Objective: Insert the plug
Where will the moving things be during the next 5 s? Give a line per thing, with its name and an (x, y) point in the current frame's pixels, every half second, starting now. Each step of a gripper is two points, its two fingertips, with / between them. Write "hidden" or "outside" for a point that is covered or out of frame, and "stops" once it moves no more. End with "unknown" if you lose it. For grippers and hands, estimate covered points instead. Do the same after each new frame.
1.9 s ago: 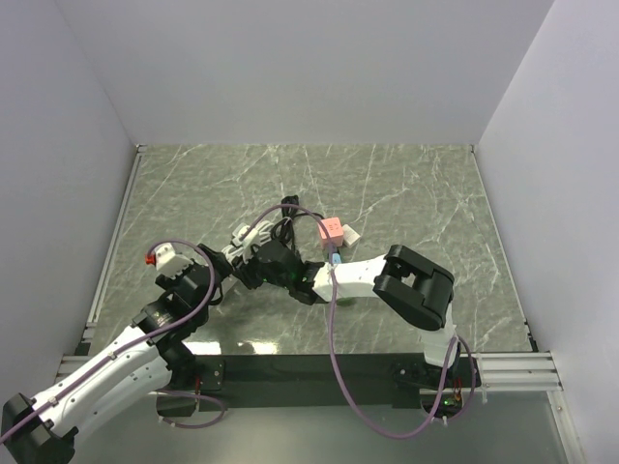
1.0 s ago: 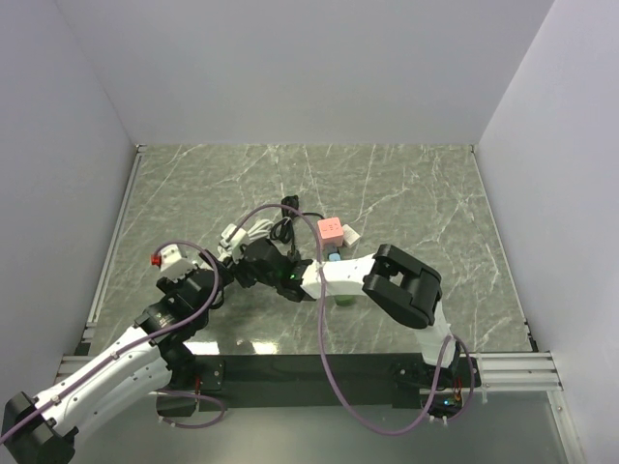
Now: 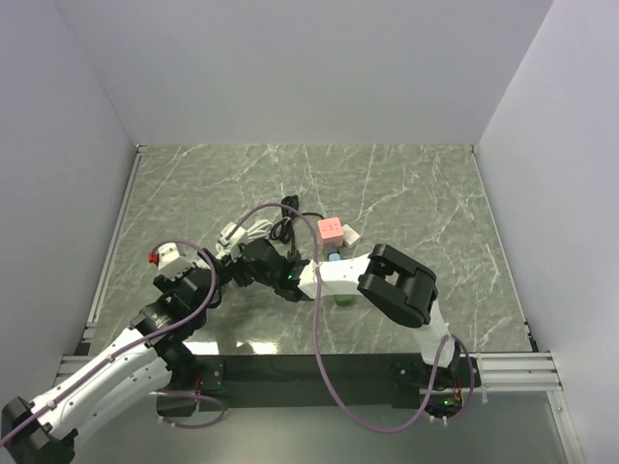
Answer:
robot's left gripper: (190, 279)/(219, 261) (189, 276)/(218, 258) (199, 263)/(228, 246) (225, 246)/(255, 237) (238, 246)/(268, 241) stops
robot's right gripper: (227, 272)/(233, 264) (233, 281)/(251, 261) (268, 284)/(289, 262) (349, 229)/(379, 224) (349, 238)/(378, 232) (346, 243)/(372, 230) (343, 250)/(365, 236) (343, 252)/(362, 237) (346, 246)/(354, 240) (355, 240)/(364, 235) (333, 238)/(352, 229)

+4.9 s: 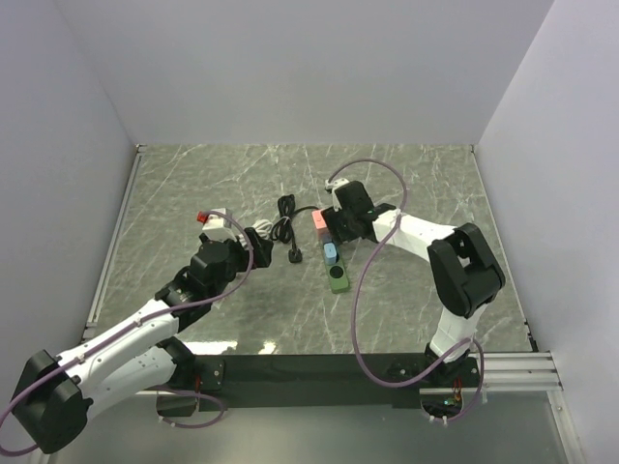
white charger plug: hidden hidden hidden hidden hidden (335, 249) (318, 267) (314, 282) (313, 283) (314, 280) (305, 261)
robot's left gripper: (241, 244)/(271, 241) (240, 243)/(270, 241) (239, 242)/(269, 240) (239, 242)/(269, 240) (239, 242)/(269, 240) (259, 250)/(287, 252) (290, 253)/(309, 263) (302, 266)/(317, 275) (311, 272)/(316, 275) (315, 268)/(318, 271) (303, 242)/(305, 245)
robot's right gripper: (334, 238)/(352, 229) (333, 236)/(354, 230) (338, 238)/(360, 235) (336, 240)/(357, 237) (347, 235)/(363, 235) (335, 261)/(350, 256) (316, 283)/(326, 270) (314, 297)/(323, 282) (316, 297)/(325, 281) (316, 297)/(332, 272) (317, 266)/(339, 244)

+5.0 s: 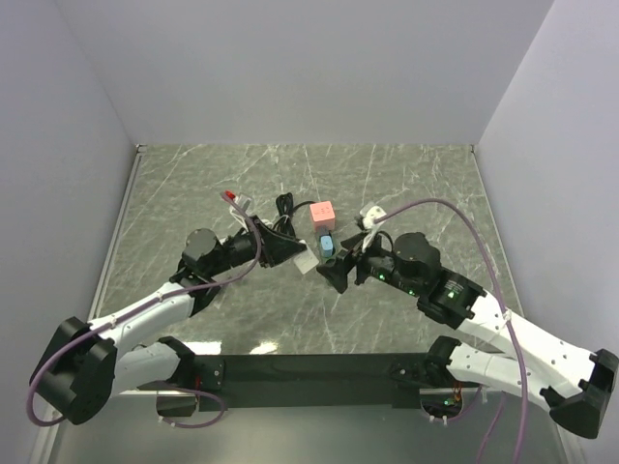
white charger plug: (305, 259) (299, 241) (297, 236) (303, 240) (309, 238) (323, 226) (324, 220) (319, 254) (326, 282) (321, 294) (324, 295)
robot's left gripper: (303, 242)/(305, 245) (293, 224)/(295, 228) (290, 219)/(291, 224) (297, 223)/(297, 228) (306, 224)/(306, 230) (305, 218)/(309, 231) (271, 217)/(287, 233) (285, 242)/(295, 267) (304, 264)/(302, 296) (322, 271)/(317, 300) (329, 298)/(327, 304)
robot's right gripper: (317, 266)/(339, 244) (314, 264)/(324, 242) (308, 257)/(315, 236) (303, 255)/(307, 237) (301, 248)/(302, 240) (315, 236)/(318, 229) (325, 223)/(332, 218) (321, 262)/(328, 258) (331, 290)/(336, 286) (326, 303)/(330, 298) (328, 307)/(332, 301)

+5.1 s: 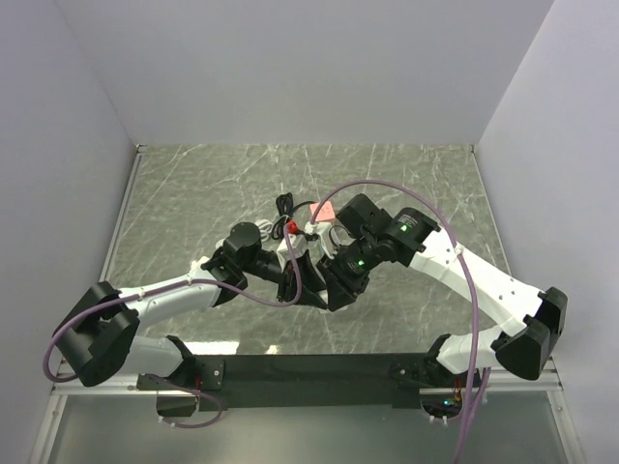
white charger plug: (325, 295) (329, 294) (332, 293) (333, 291) (334, 286) (337, 256) (331, 262) stops
robot's left gripper: (330, 299)/(328, 305) (332, 298)/(329, 306) (334, 294)/(331, 303) (335, 291)/(332, 300) (337, 281)/(333, 299) (297, 240)/(311, 257) (265, 229)/(289, 237) (260, 230)/(286, 236) stops
robot's right gripper: (330, 307)/(334, 300) (335, 296)/(347, 276) (331, 296)/(341, 278) (334, 297)/(338, 287) (336, 292)/(340, 284) (337, 254)/(345, 249) (328, 256)/(336, 253) stops

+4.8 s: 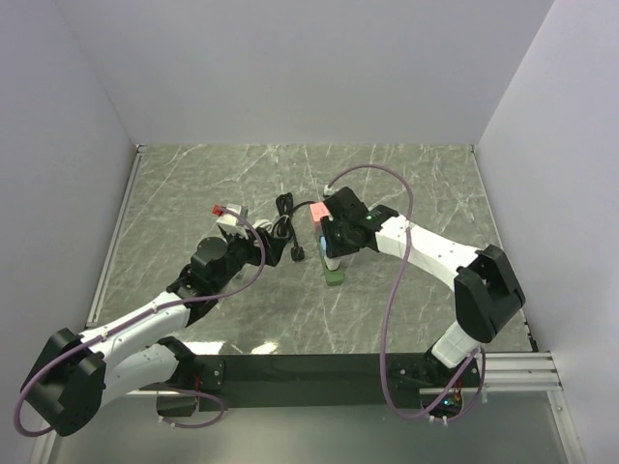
robot's left gripper: (260, 232)/(286, 238) (261, 233)/(287, 239) (262, 233)/(287, 240) (262, 233)/(287, 240) (261, 233)/(287, 240) (258, 233)/(284, 240) (254, 232)/(280, 238) (254, 232)/(280, 238) (252, 235)/(280, 241) (247, 228)/(276, 231) (206, 212)/(237, 205)
robot's right gripper: (329, 254)/(337, 252) (327, 256)/(335, 253) (325, 255)/(334, 252) (326, 255)/(334, 252) (326, 256)/(335, 254) (326, 258)/(335, 256) (325, 259)/(334, 258) (319, 258)/(329, 257) (320, 255)/(331, 254) (328, 269)/(358, 263) (370, 227)/(400, 231)

